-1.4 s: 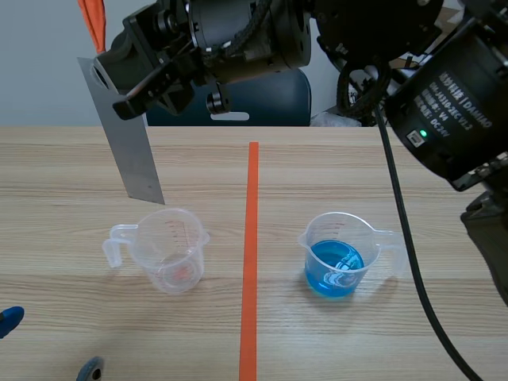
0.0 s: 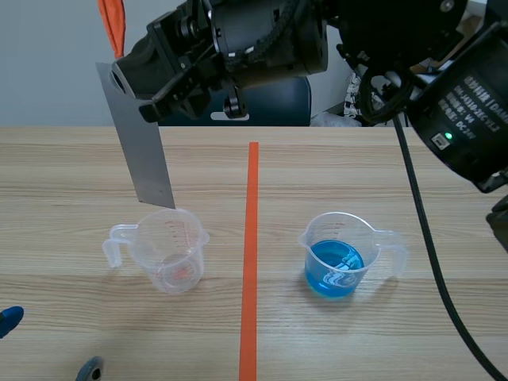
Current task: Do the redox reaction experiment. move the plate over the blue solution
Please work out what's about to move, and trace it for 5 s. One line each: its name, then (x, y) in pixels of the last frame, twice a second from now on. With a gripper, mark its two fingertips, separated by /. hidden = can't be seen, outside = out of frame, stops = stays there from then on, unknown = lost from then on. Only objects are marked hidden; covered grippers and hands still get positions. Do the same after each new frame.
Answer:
metal plate with orange strap: (139, 133) (212, 123) (285, 113) (351, 111) (386, 120) (388, 125) (387, 124) (385, 121) (383, 119) (393, 106) (400, 128)
robot's left gripper: (23, 319)/(90, 363) (13, 318)/(83, 359) outside outside (38, 185)/(38, 185) (169, 196)/(169, 196) (249, 188)/(249, 188) (262, 204)/(262, 204) (281, 204)/(281, 204) stops
robot's right gripper: (125, 74)/(126, 72) (182, 65)/(183, 64) (279, 56)/(280, 55) (372, 39)/(373, 38) (409, 56)/(409, 54) (409, 61)/(409, 60) (409, 60)/(409, 59) (408, 51)/(408, 50) (407, 54)/(408, 52) (423, 41)/(423, 40) (433, 67)/(433, 66)

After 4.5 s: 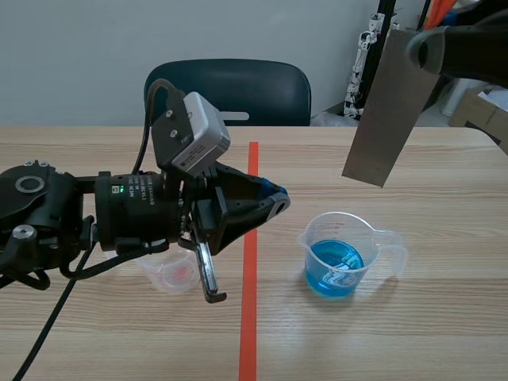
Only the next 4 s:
metal plate with orange strap: (393, 106) (400, 128) (401, 124) stops
robot's right gripper: (423, 41)/(423, 40) (433, 67)/(433, 66) (435, 62)/(436, 60) stops

